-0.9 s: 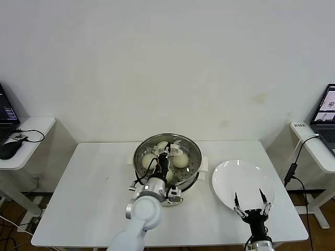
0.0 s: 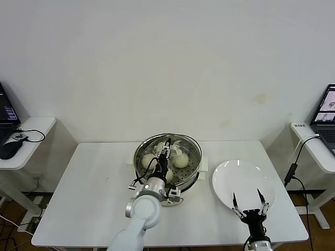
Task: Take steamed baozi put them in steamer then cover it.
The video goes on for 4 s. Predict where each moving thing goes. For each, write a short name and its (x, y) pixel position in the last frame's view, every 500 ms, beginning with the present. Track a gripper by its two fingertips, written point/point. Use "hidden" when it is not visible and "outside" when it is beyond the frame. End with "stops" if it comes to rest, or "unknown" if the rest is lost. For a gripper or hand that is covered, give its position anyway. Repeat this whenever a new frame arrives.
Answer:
robot's left gripper: (170, 139)/(170, 149) (172, 143)/(172, 145) (172, 143)/(172, 145) (171, 141)/(171, 147) (165, 137)/(167, 152) (135, 148)/(147, 163) (94, 176)/(118, 183) (82, 200)/(106, 200) (83, 211)/(107, 210)
robot's right gripper: (257, 190)/(235, 193) (257, 189)/(234, 193) (256, 189)/(234, 193) (255, 190)/(232, 193) (254, 190)/(231, 194) (253, 192)/(231, 196) (251, 196)/(229, 201) (247, 202)/(225, 208) (240, 206)/(218, 213)

